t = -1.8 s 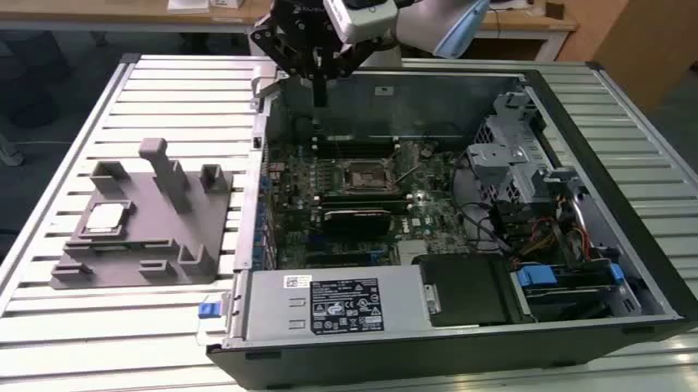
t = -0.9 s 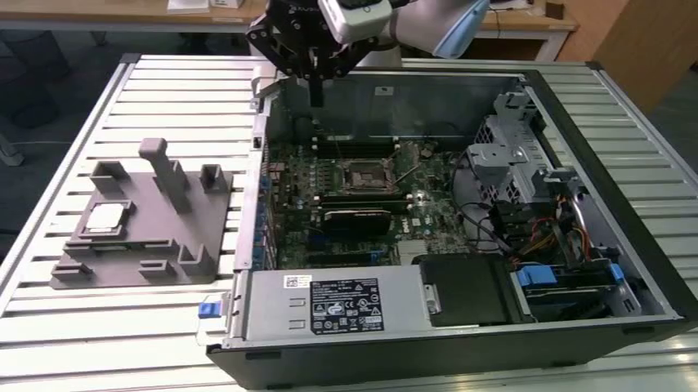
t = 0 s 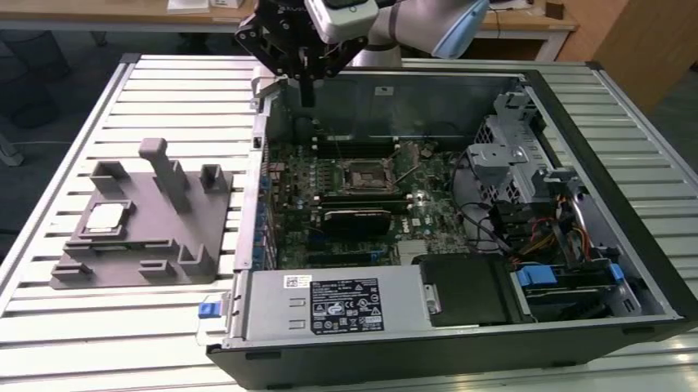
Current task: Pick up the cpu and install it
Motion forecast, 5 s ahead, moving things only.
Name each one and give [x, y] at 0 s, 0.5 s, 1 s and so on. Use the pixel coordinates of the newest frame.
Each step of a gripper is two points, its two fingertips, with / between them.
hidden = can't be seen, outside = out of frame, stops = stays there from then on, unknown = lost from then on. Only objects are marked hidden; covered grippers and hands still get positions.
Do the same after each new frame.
gripper: [310, 110]/[310, 110] [305, 110]/[305, 110] [301, 110]/[300, 110] [297, 111]/[296, 111] [292, 111]/[291, 111] [287, 111]/[287, 111] [282, 111]/[282, 111] [277, 111]/[276, 111] [273, 111]/[272, 111] [270, 112]/[269, 112] [267, 112]/[266, 112]

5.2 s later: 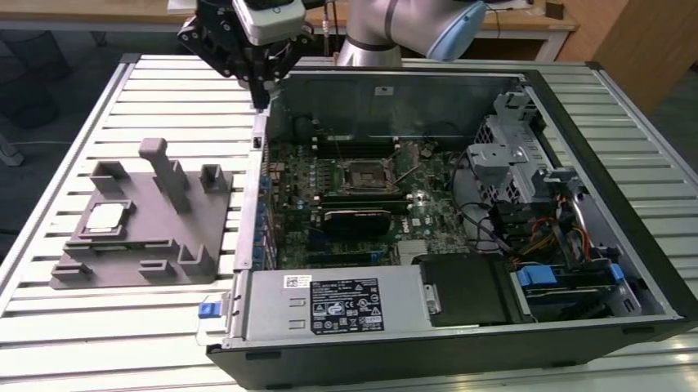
gripper: [265, 112]/[265, 112] [260, 112]/[260, 112] [252, 112]/[252, 112] [245, 112]/[245, 112] [240, 113]/[239, 113] [235, 113]/[234, 113] [230, 113]/[229, 113] [226, 114]/[225, 114] [222, 114]/[221, 114] [217, 114]/[216, 114] [212, 114]/[211, 114]

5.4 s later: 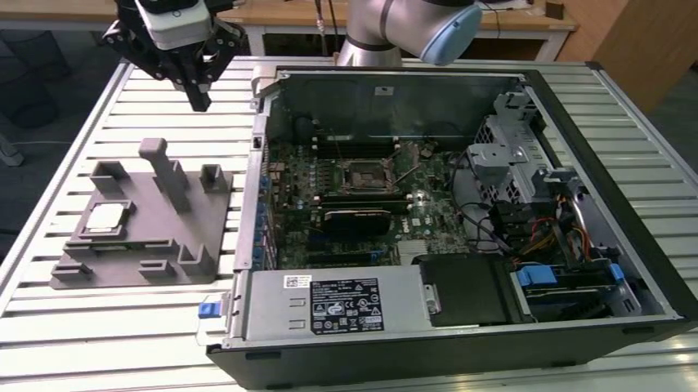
gripper: [208, 115]/[207, 115] [203, 115]/[203, 115] [198, 115]/[197, 115] [193, 116]/[192, 116] [188, 116]/[188, 116] [184, 117]/[184, 117] [178, 119]/[177, 119] [165, 119]/[165, 119] [156, 120]/[156, 120] [150, 120]/[150, 120] [146, 121]/[145, 121]

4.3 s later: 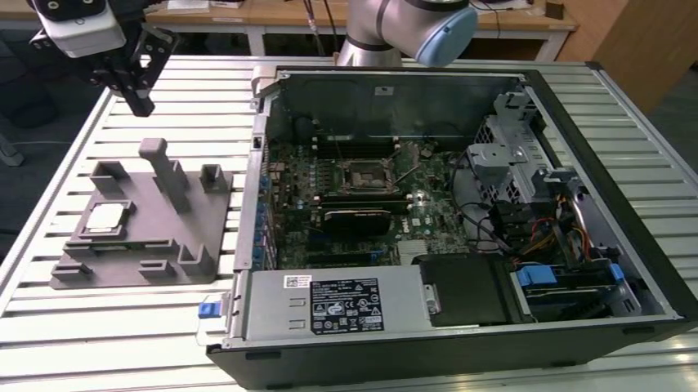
gripper: [153, 120]/[152, 120] [148, 120]/[147, 120] [143, 121]/[142, 121] [137, 121]/[137, 121] [133, 122]/[132, 122] [129, 122]/[128, 122] [125, 123]/[124, 123] [121, 123]/[120, 123] [117, 124]/[117, 124] [114, 124]/[113, 124] [111, 124]/[110, 124]

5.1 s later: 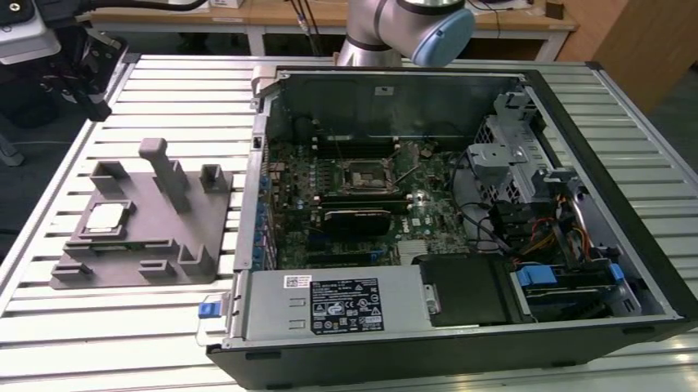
gripper: [110, 124]/[110, 124] [106, 125]/[106, 125] [101, 126]/[100, 126] [96, 126]/[96, 126] [92, 127]/[91, 126] [86, 127]/[86, 127] [80, 128]/[79, 128] [73, 128]/[73, 128] [68, 128]/[67, 128] [63, 129]/[62, 129] [58, 129]/[57, 129]

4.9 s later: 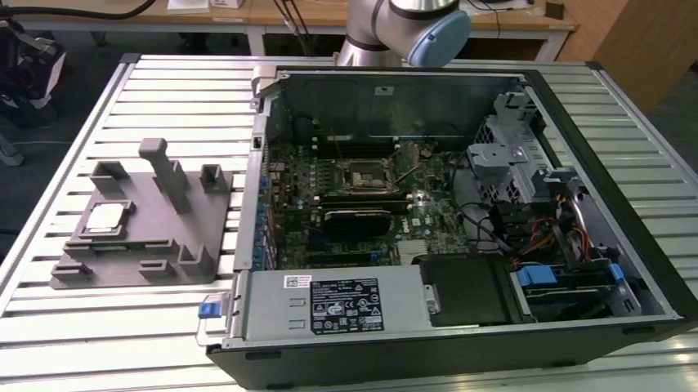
gripper: [59, 129]/[58, 129] [53, 130]/[53, 130] [49, 131]/[49, 131] [49, 133]/[49, 133] [50, 138]/[49, 138] [51, 141]/[51, 141] [59, 145]/[46, 144] [70, 148]/[37, 146] [75, 150]/[33, 148] stops

